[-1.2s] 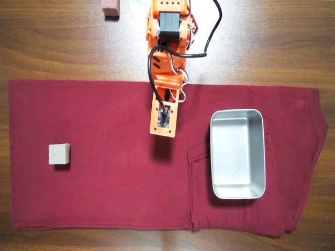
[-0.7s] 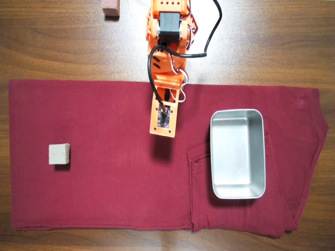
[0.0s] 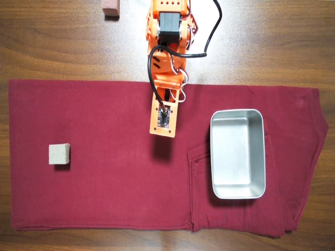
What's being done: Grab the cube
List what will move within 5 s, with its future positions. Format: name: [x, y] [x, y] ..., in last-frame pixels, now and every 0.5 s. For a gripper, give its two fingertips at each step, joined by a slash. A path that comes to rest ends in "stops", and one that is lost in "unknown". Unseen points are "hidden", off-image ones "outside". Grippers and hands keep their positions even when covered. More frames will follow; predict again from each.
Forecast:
beige cube: [59, 154] [59, 154] [59, 154] [59, 154] hidden hidden hidden hidden hidden [222, 136] [222, 136]
orange gripper: [164, 111]/[169, 111] [142, 123]/[158, 127] [90, 135]/[109, 151] [47, 145]/[64, 177] [52, 142]/[59, 170] [70, 176]/[74, 192] [174, 168]/[187, 172] [220, 143]/[239, 141] [197, 138]/[215, 138] [173, 133]/[192, 135] [166, 120]/[178, 122]

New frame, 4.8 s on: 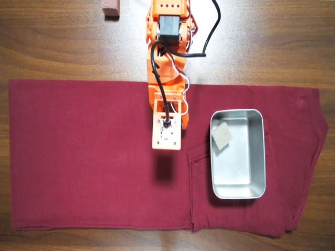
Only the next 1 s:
orange gripper: [166, 127]/[184, 129] [165, 111]/[169, 111] [165, 111]/[169, 111]

